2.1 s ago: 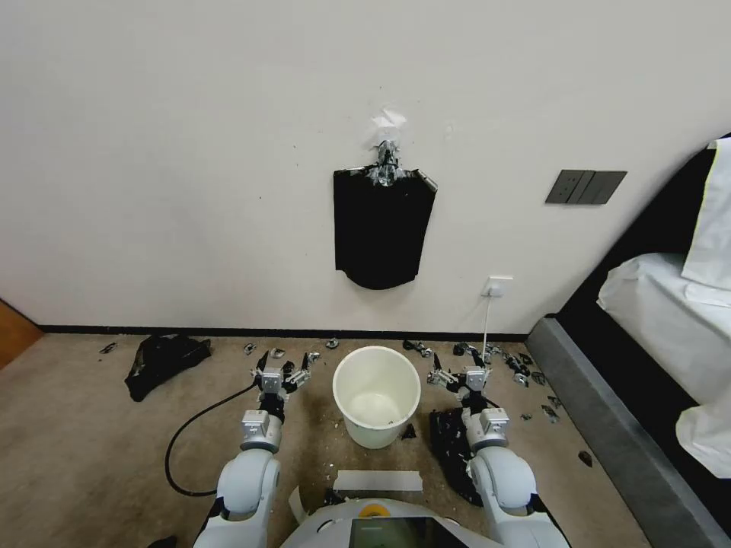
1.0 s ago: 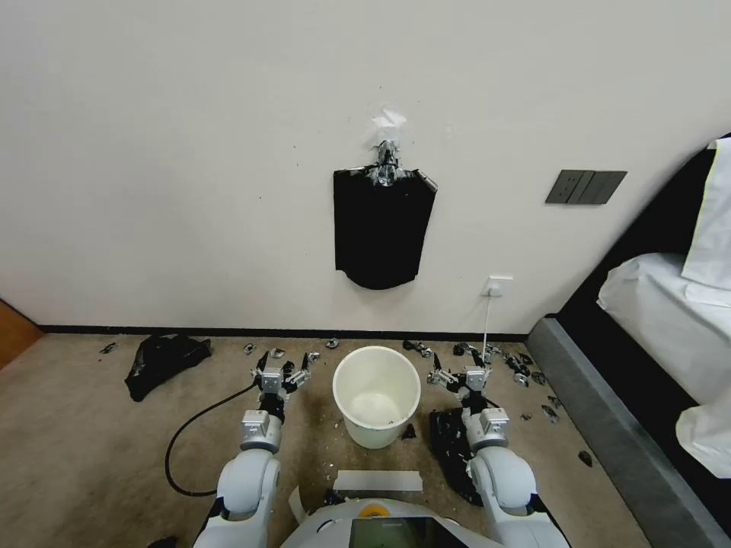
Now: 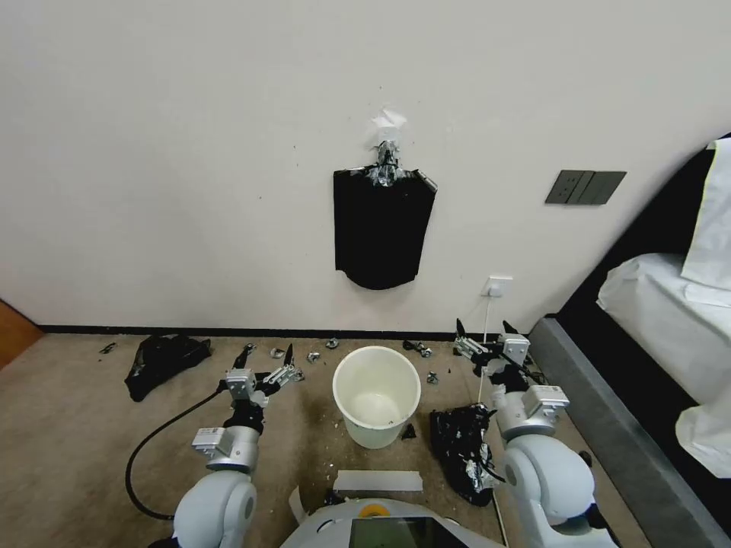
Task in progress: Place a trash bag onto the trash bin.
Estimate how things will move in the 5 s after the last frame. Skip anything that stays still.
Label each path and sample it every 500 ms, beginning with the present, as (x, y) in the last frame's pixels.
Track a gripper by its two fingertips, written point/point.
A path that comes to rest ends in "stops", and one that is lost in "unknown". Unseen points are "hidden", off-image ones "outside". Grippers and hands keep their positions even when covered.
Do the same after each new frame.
robot's right gripper: (503, 321)/(457, 318) (480, 315)/(441, 313) (426, 286)/(405, 273) (398, 237)/(392, 209) (380, 207)/(376, 174) (391, 191)/(386, 158) (388, 183)/(382, 149) (384, 175)/(379, 139) (385, 166)/(382, 147) (385, 162)/(384, 159) (386, 172)/(386, 171)

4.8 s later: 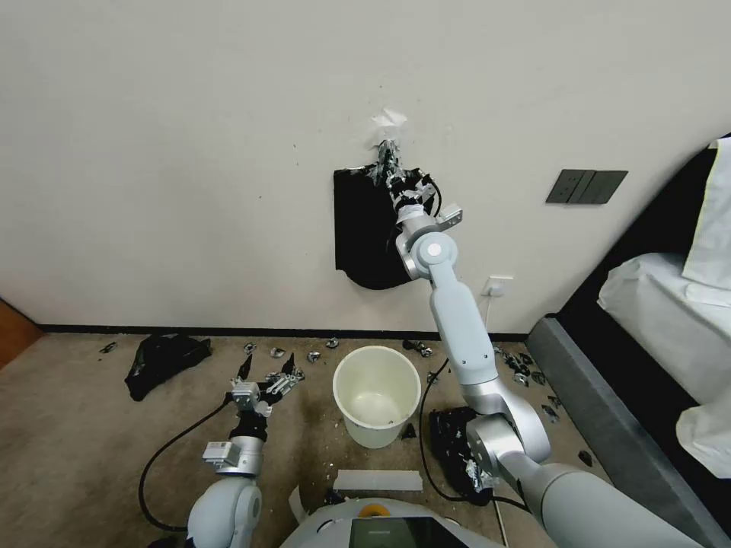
robot's left gripper: (253, 357)/(293, 355) (254, 359)/(294, 357) (255, 359)/(294, 357) (254, 358)/(293, 356) (255, 358)/(294, 356) (257, 359)/(296, 356) (260, 359)/(298, 357) (261, 359)/(299, 357) (263, 358)/(302, 357) (275, 341)/(315, 346) (299, 300)/(334, 317)
robot's right gripper: (387, 166)/(386, 166) (386, 181)/(386, 181) (385, 211)/(385, 211) (384, 243)/(384, 243) (389, 265)/(389, 265) (390, 293)/(390, 293) (390, 314)/(390, 314) (389, 324)/(389, 324) (389, 320)/(389, 320) (383, 290)/(383, 290) (370, 291)/(369, 291)

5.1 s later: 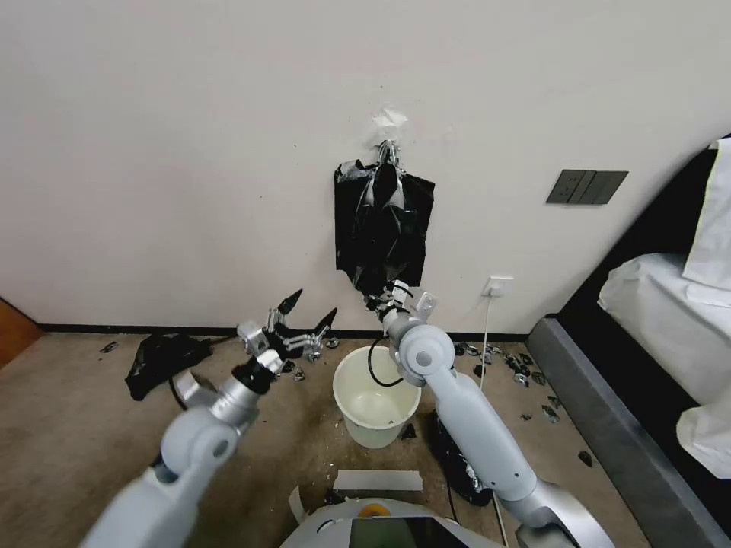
robot's left gripper: (303, 293)/(336, 311) (329, 253)/(357, 270) (362, 244)/(382, 259) (368, 245)/(384, 256) (392, 249)/(408, 261) (415, 241)/(431, 254) (397, 251)/(413, 263) (398, 247)/(414, 257) (387, 240)/(401, 250) (377, 242)/(391, 251) (367, 243)/(396, 261)
robot's right gripper: (368, 292)/(368, 292) (370, 293)/(370, 293) (377, 289)/(377, 289) (380, 289)/(380, 289) (387, 289)/(386, 289) (414, 294)/(414, 294) stops

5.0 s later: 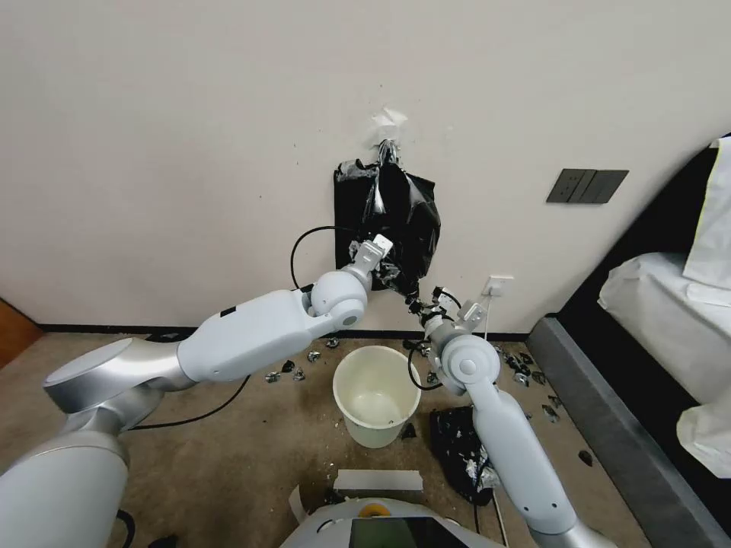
robot's left gripper: (367, 243)/(396, 261) (375, 241)/(407, 263) (389, 241)/(420, 261) (397, 245)/(419, 259) (394, 245)/(416, 260) (389, 245)/(410, 260) (382, 247)/(403, 261) (387, 249)/(407, 262) (386, 251)/(402, 261) (385, 254)/(395, 260) (389, 256)/(389, 256)

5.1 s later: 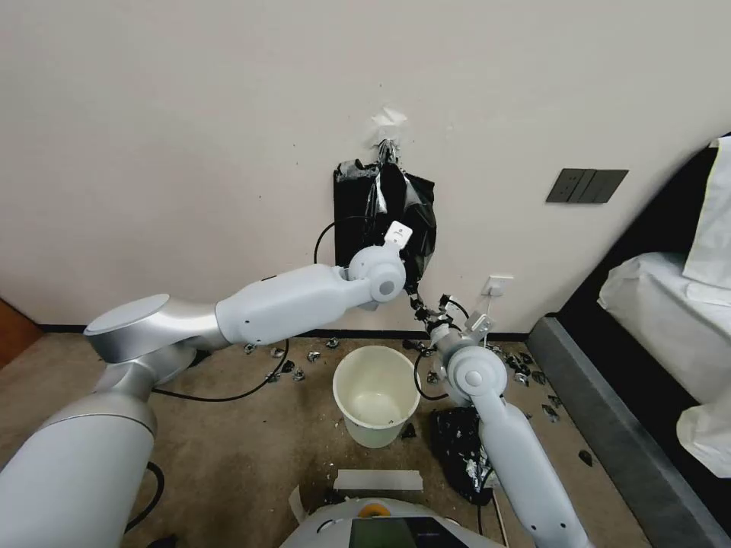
robot's right gripper: (416, 300)/(416, 300) (417, 296)/(417, 296) (419, 292)/(418, 291) (426, 296)/(413, 290) (455, 293)/(421, 288) (455, 240)/(415, 255) (439, 227)/(404, 250) (427, 235)/(401, 255) (429, 239)/(409, 254) (424, 242)/(418, 246) (420, 243)/(418, 245)

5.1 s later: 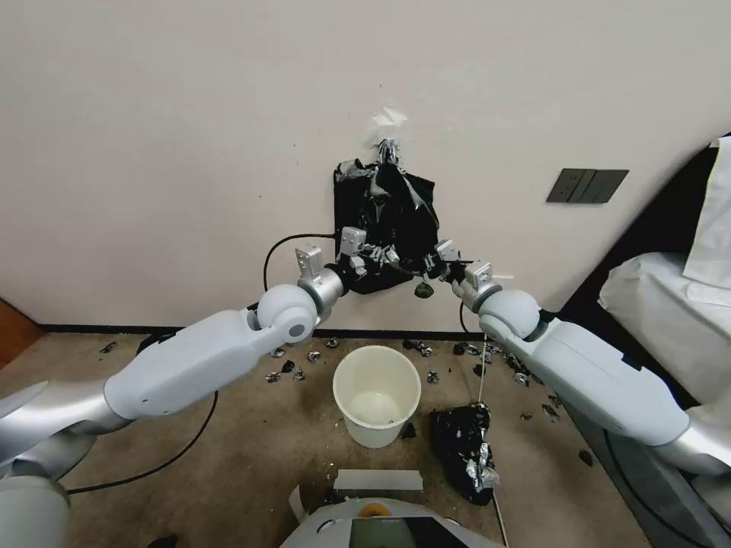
robot's left gripper: (393, 240)/(393, 240) (385, 233)/(386, 233) (364, 227)/(364, 227) (361, 229)/(362, 229) (360, 234)/(360, 234) stops
robot's right gripper: (419, 242)/(416, 243) (429, 230)/(426, 231) (430, 230)/(428, 230) (428, 232)/(420, 234) (435, 228)/(409, 242) (436, 225)/(408, 240) (417, 237)/(394, 252) (407, 247)/(400, 252) (403, 248)/(401, 250) (400, 246)/(400, 246) (391, 249)/(391, 249)

